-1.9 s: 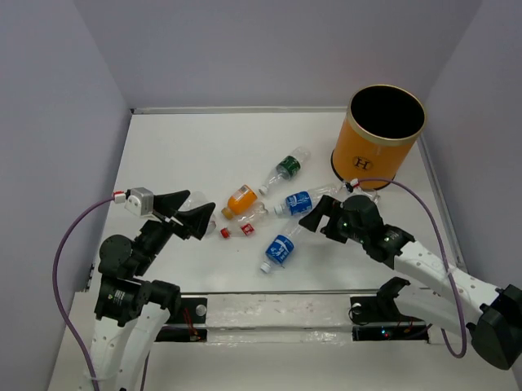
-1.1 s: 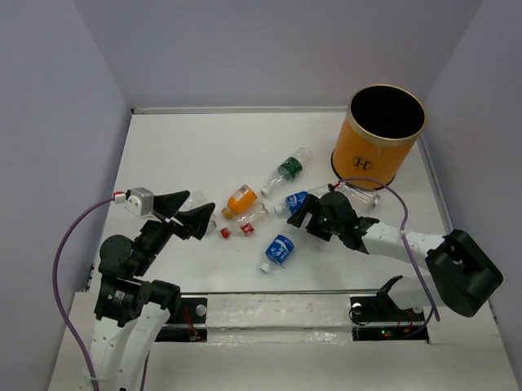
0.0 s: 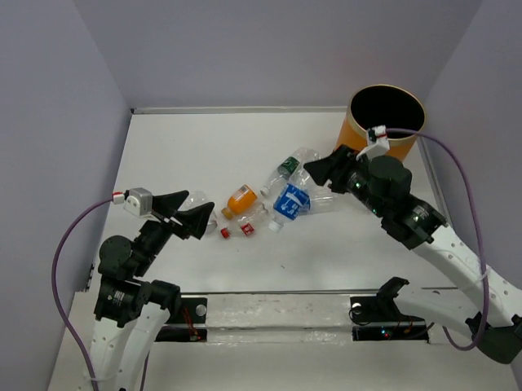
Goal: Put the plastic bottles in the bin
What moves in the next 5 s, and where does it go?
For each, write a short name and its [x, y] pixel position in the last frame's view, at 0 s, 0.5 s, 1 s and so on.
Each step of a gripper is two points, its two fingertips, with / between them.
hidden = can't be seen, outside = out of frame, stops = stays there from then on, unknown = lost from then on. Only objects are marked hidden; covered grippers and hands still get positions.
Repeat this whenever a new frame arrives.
blue-label bottle: [294, 195] [375, 86] hidden [383, 121] [393, 133] [396, 136] [396, 136] [396, 136] hidden hidden hidden
clear unlabelled bottle: [201, 213] [201, 213] [201, 213] [201, 213] [201, 213] [201, 213] [198, 217] [247, 138] hidden hidden hidden
robot's left gripper: [188, 191]/[213, 201] [190, 193]/[214, 206] [190, 194]/[213, 206] [188, 192]/[213, 200] [129, 189]/[157, 181] [131, 199]/[158, 189] [133, 200]/[159, 190] [135, 200]/[161, 190] [143, 197]/[169, 191] [147, 196]/[173, 191] [155, 193]/[182, 188]
robot's right gripper: [307, 163]/[322, 168] [404, 20]/[433, 30] [389, 70]/[422, 74] [303, 75]/[337, 72] [201, 178]/[224, 165] [185, 207]/[207, 193] [189, 218]/[201, 210] [205, 160]/[225, 151] [393, 67]/[419, 75] [376, 94]/[406, 102] [278, 207]/[302, 209]

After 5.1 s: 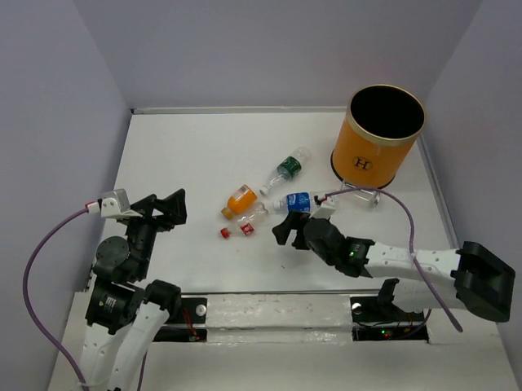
red-capped clear bottle: [245, 222] [245, 222] [246, 222] [247, 222] [264, 209] [345, 103] hidden hidden hidden hidden hidden
robot's left gripper: [155, 193]/[182, 188] [156, 193]/[183, 189] [156, 194]/[183, 189] [155, 193]/[183, 189] [156, 193]/[183, 189] [168, 188]/[195, 185] [197, 193]/[222, 192] [221, 189]/[247, 193] [234, 189]/[258, 203] [235, 203]/[255, 217] [237, 199]/[254, 210]
robot's right gripper: [274, 225]/[297, 228] [247, 215]/[265, 224] [242, 211]/[257, 221] [250, 209]/[259, 218] [252, 210]/[265, 214] [358, 84]/[379, 91] [382, 97]/[413, 104] [364, 108]/[392, 112] [332, 171]/[351, 169] [332, 179]/[349, 174] [326, 187]/[342, 183]

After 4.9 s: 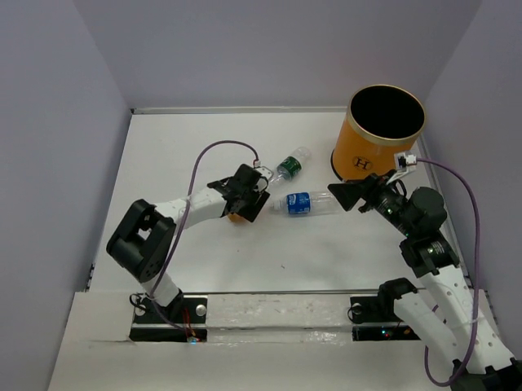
orange bottle: [244, 209] [257, 190] [267, 204] [278, 199] [323, 138] hidden [366, 125] [373, 129] stops
robot's left gripper: [237, 202]/[254, 213] [250, 193]/[267, 207] [258, 206]/[273, 221] [261, 209]/[275, 225] [251, 198]/[271, 219] [232, 193]/[257, 208] [227, 192]/[253, 207] [224, 191]/[251, 204] stops
robot's right gripper: [328, 185]/[343, 181] [295, 200]/[308, 196] [262, 210]/[278, 204] [259, 204]/[271, 201] [284, 155]/[300, 153] [377, 64]/[402, 71] [371, 88]/[403, 92] [283, 137]/[311, 136] [287, 144]/[312, 153] [286, 153]/[309, 162] [283, 154]/[298, 161]

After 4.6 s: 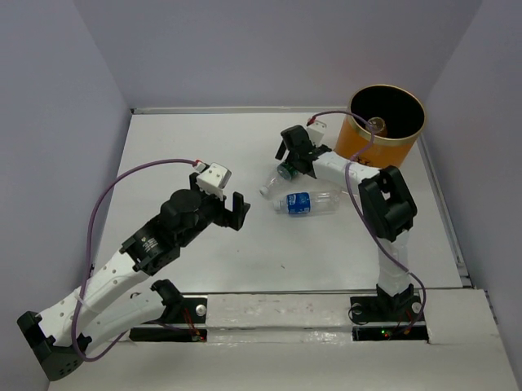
green-label bottle: [285, 172] [282, 169] [279, 167] [279, 153] [321, 97] [407, 52] hidden [391, 129] stops
robot's left gripper: [221, 190]/[249, 204] [222, 191]/[249, 204] [220, 190]/[248, 204] [221, 190]/[248, 204] [221, 190]/[248, 204] [220, 190]/[247, 204] [220, 190]/[247, 203] [204, 184]/[233, 196] [202, 180]/[231, 191] [197, 179]/[227, 189] [197, 179]/[226, 189]
robot's right gripper: [285, 153]/[308, 163] [283, 153]/[297, 160] [274, 154]/[294, 162] [274, 150]/[285, 154] [329, 56]/[345, 61] [399, 42]/[417, 47] [376, 74]/[407, 80] [319, 95]/[347, 89] [285, 207]/[301, 186] [292, 218]/[303, 195] [290, 218]/[300, 199]

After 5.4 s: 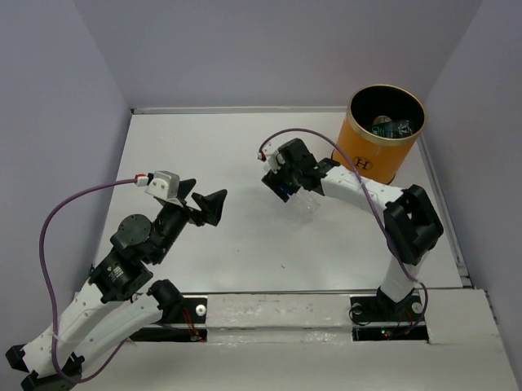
blue-label bottle: [293, 193] [357, 100] [380, 80] hidden [373, 107] stops
clear unlabelled bottle: hidden [359, 195] [359, 195] [359, 195] [359, 195] [359, 195] hidden hidden hidden hidden [336, 176]
robot's left gripper: [197, 179]/[226, 189] [196, 179]/[225, 189] [197, 179]/[227, 189] [207, 181]/[236, 192] [235, 189]/[261, 201] [216, 182]/[244, 195] [205, 182]/[232, 198] [201, 182]/[228, 199] [204, 182]/[231, 198] [204, 181]/[231, 197] [202, 180]/[230, 194]
robot's right gripper: [276, 194]/[288, 178] [335, 88]/[360, 84] [371, 71]/[394, 75] [371, 80]/[402, 89] [364, 126]/[393, 136] [338, 192]/[366, 189] [345, 205]/[366, 188] [340, 203]/[357, 183] [339, 194]/[351, 178] [328, 195]/[343, 180] [315, 167]/[338, 157]

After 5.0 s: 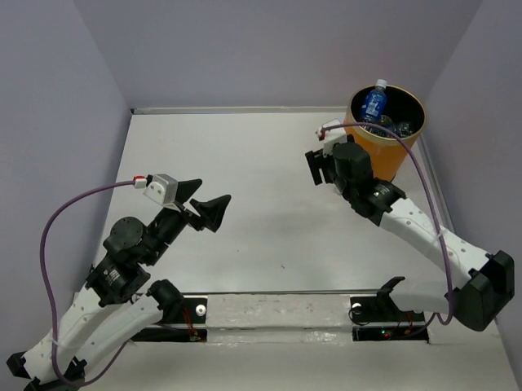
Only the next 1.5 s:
clear unlabelled bottle: [336, 176] hidden [385, 117] [384, 118]
robot's right gripper: [315, 162]/[338, 152] [366, 68]/[398, 68] [389, 93]/[420, 101] [400, 76]/[436, 87]

